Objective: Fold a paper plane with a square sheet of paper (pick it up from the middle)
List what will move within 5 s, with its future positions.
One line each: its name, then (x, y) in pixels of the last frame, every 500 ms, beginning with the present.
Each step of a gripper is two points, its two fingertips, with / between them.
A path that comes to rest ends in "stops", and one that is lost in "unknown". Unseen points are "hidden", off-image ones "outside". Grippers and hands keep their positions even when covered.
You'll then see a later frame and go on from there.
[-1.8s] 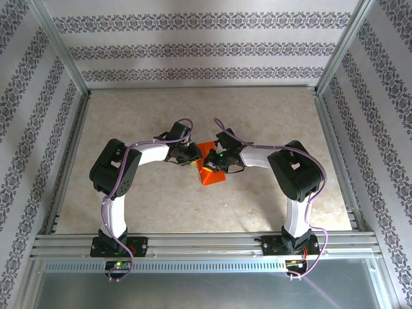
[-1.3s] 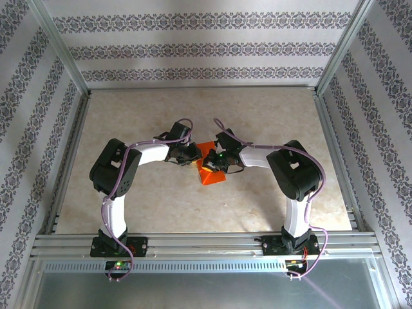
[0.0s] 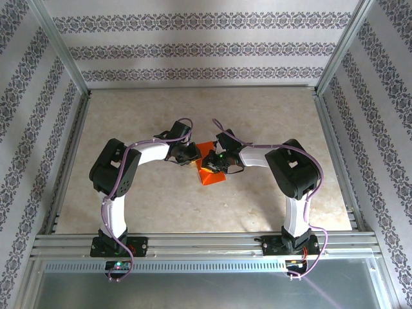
robot's left gripper: (197, 159)/(200, 158) (185, 151)/(188, 149) (192, 155)/(195, 153) (200, 165)/(201, 164) (199, 167)/(199, 167) (199, 167)/(199, 167) (199, 166)/(199, 166) (201, 160)/(202, 160) (205, 174)/(207, 173) (204, 177)/(205, 177) (196, 187)/(197, 186)
robot's right gripper: (202, 168)/(204, 169) (199, 165)/(204, 169) (202, 168)/(204, 169) (204, 168)/(204, 168) (204, 168)/(204, 168) (207, 165)/(207, 166) (211, 166)/(211, 166) stops

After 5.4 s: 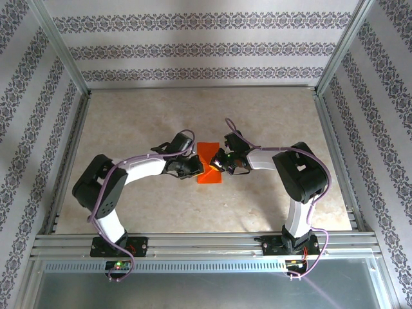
robot's left gripper: (201, 173)/(203, 172) (201, 176)/(201, 176) (201, 176)/(201, 176) (201, 176)/(201, 176) (200, 177)/(200, 177) (200, 177)/(201, 177) (200, 177)/(200, 177) (208, 170)/(208, 170) (208, 173)/(208, 173) (195, 188)/(195, 188) (202, 165)/(203, 164)
robot's right gripper: (212, 166)/(212, 166) (211, 165)/(211, 166) (205, 169)/(205, 169) (206, 173)/(206, 173) (211, 168)/(211, 168) (222, 158)/(222, 158) (213, 164)/(213, 164) (212, 164)/(212, 164) (212, 165)/(212, 165) (212, 165)/(212, 165) (211, 156)/(215, 159)

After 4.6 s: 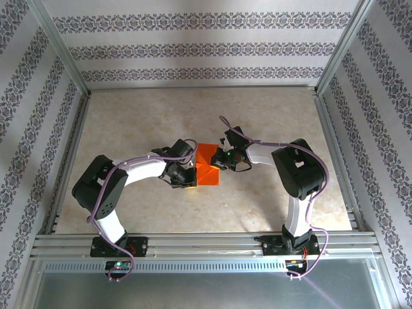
orange folded paper: (207, 164) (207, 164) (207, 164) (207, 163) (207, 163) (208, 163) (207, 161) (203, 147) (199, 137) (196, 138) (193, 140)
robot's left gripper: (195, 186)/(195, 186) (202, 164)/(203, 163) (199, 164)/(199, 164) (198, 164)/(198, 164) (199, 164)/(199, 164) (199, 164)/(199, 164) (191, 161)/(195, 159) (181, 154)/(193, 143) (194, 150)/(202, 139) (199, 149)/(202, 143) (199, 147)/(200, 146)
robot's right gripper: (212, 165)/(212, 165) (212, 155)/(217, 158) (213, 161)/(219, 166) (211, 164)/(217, 168) (210, 164)/(215, 168) (207, 163)/(210, 166) (208, 165)/(208, 165) (206, 145)/(206, 145) (201, 137)/(201, 137) (204, 141)/(204, 141) (205, 141)/(206, 142)

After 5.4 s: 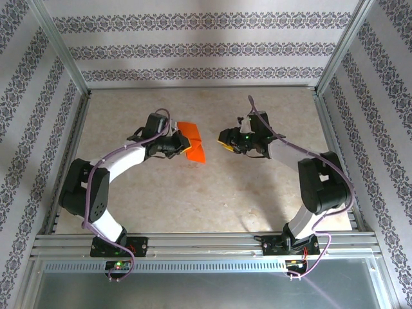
orange folded paper: (191, 142) (180, 129) (182, 139) (183, 149) (183, 154) (189, 155) (199, 156) stops
robot's left gripper: (190, 146)/(190, 146) (178, 141)/(178, 141) (184, 155)/(190, 157) (171, 144)/(186, 141) (135, 151)/(152, 138) (135, 153)/(152, 139) (144, 154)/(160, 140) (164, 164)/(180, 152) (173, 167)/(187, 156) (180, 171)/(192, 162) (183, 173)/(192, 167)
robot's right gripper: (217, 140)/(222, 145) (238, 137)/(252, 142) (247, 140)/(264, 147) (227, 146)/(242, 151) (177, 160)/(189, 160) (175, 167)/(186, 167) (197, 169)/(208, 168) (200, 157)/(210, 160) stops

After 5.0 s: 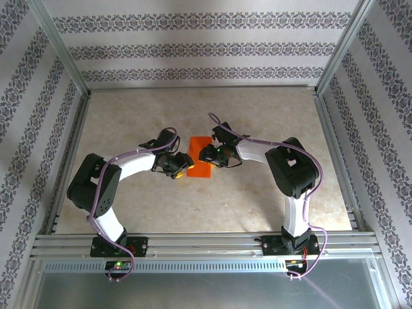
robot's left gripper: (183, 173)/(192, 167) (186, 174)/(193, 168) (190, 171)/(196, 167) (190, 166)/(194, 164) (193, 163)/(193, 162) stops
robot's right gripper: (202, 160)/(210, 163) (202, 160)/(210, 163) (202, 160)/(210, 163) (202, 160)/(210, 163) (202, 159)/(210, 163) (204, 151)/(216, 154) (206, 159)/(221, 155) (206, 163)/(218, 154) (194, 177)/(202, 165) (192, 174)/(199, 165) (194, 170)/(196, 167)

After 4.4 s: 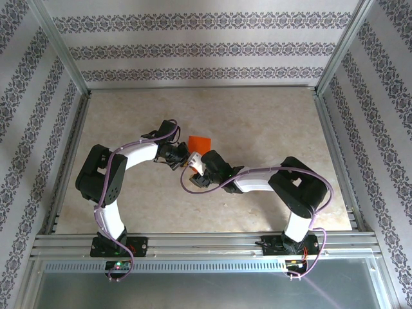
orange folded paper: (199, 156) (197, 160) (195, 163) (194, 166) stops
robot's left gripper: (191, 162)/(191, 162) (192, 162)/(192, 162) (177, 158)/(182, 153) (189, 160)/(193, 157) (189, 162)/(192, 160) (190, 162)/(192, 160) (190, 162)/(192, 161) (190, 162)/(192, 161) (190, 162)/(192, 161) (188, 158)/(192, 156) (189, 172)/(191, 170)
robot's right gripper: (193, 176)/(200, 166) (193, 171)/(196, 167) (194, 176)/(195, 174) (193, 182)/(194, 181) (194, 183)/(196, 182) (196, 178)/(198, 177) stops

